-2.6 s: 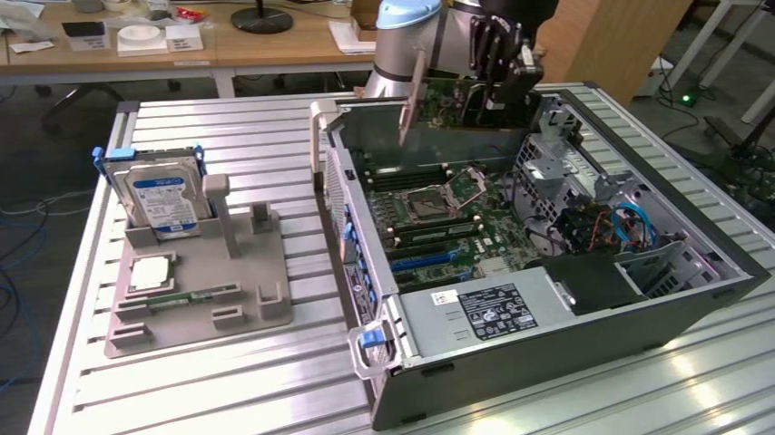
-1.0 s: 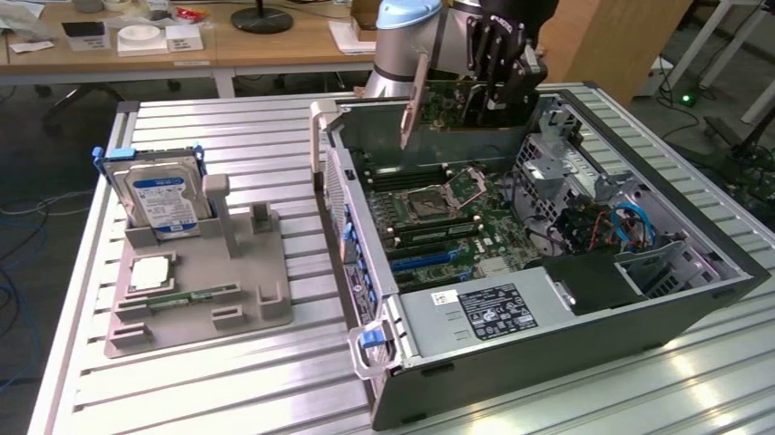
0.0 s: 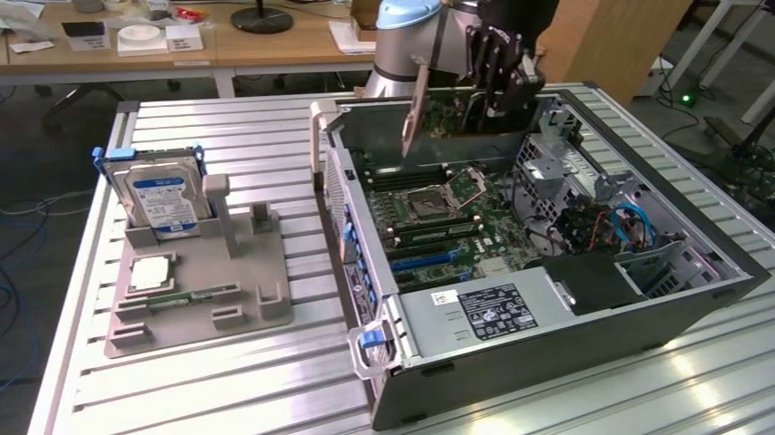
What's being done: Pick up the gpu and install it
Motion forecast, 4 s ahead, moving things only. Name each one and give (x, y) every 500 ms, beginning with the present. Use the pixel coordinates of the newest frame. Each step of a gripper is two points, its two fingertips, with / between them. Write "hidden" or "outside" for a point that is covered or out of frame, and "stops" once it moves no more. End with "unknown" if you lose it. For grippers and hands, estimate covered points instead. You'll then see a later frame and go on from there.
graphics card with metal bracket: (475, 111) (473, 115) (473, 118) (472, 122) (470, 128) (468, 133) (467, 137) (466, 140) (465, 144)
gripper: (477, 122)/(483, 131) (476, 125)/(482, 134) (477, 127)/(483, 136) (476, 131)/(482, 140) (474, 137)/(480, 146) (472, 143)/(478, 152) (472, 145)/(477, 154) stops

